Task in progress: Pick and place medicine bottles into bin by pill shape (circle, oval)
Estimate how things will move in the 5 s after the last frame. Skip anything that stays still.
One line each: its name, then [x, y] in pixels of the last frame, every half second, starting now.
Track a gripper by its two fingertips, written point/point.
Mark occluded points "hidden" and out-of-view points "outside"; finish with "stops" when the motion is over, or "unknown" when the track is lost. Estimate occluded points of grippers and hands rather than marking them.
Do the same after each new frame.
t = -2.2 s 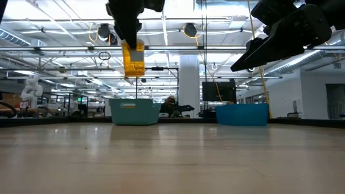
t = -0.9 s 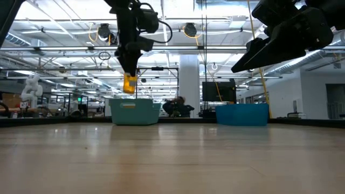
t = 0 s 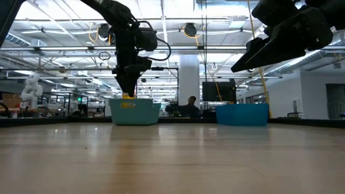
orange pill bottle with white cap: [128, 101] [128, 105] [128, 108] stops
robot's left gripper: [127, 95]/[131, 96] [127, 99]/[131, 100] [127, 99]/[131, 100] [130, 98]/[135, 99] [137, 84]/[140, 84] [140, 47]/[141, 46] [136, 27]/[136, 25] [135, 27]/[135, 26] [141, 34]/[141, 34] [131, 44]/[131, 44] [117, 42]/[117, 42]
robot's right gripper: [245, 66]/[233, 70] [245, 66]/[233, 70] [245, 66]/[233, 70] [245, 66]/[233, 69] [242, 65]/[231, 69] [237, 62]/[228, 66] [238, 20]/[233, 27] [246, 17]/[244, 19] [250, 35]/[250, 35] [259, 43]/[259, 43] [264, 35]/[264, 35]

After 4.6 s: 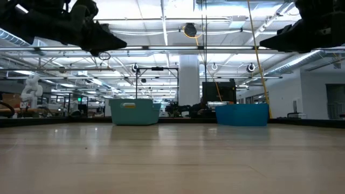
robot's left gripper: [128, 44]/[128, 44] [116, 42]/[116, 42] [112, 44]/[112, 44] [108, 51]/[108, 51] [102, 42]/[102, 42] [96, 45]/[96, 44] [90, 50]/[90, 49] [86, 49]/[85, 49] stops
robot's right gripper: [261, 43]/[261, 43] [264, 35]/[264, 35] [265, 45]/[265, 45] [270, 40]/[270, 40] [275, 41]/[275, 41] [275, 41]/[275, 41] [276, 41]/[276, 41] [276, 41]/[276, 41] [276, 40]/[276, 40] [273, 41]/[273, 41] [271, 47]/[271, 47]

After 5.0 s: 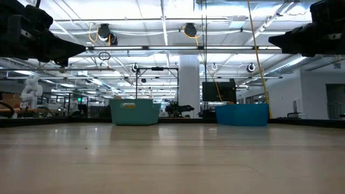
robot's left gripper: [85, 50]/[84, 50] [85, 50]/[84, 50] [85, 50]/[84, 50] [84, 50]/[84, 50] [82, 47]/[81, 46] [79, 45]/[79, 44] stops
robot's right gripper: [271, 47]/[271, 47] [271, 48]/[271, 48] [268, 56]/[268, 56] stops

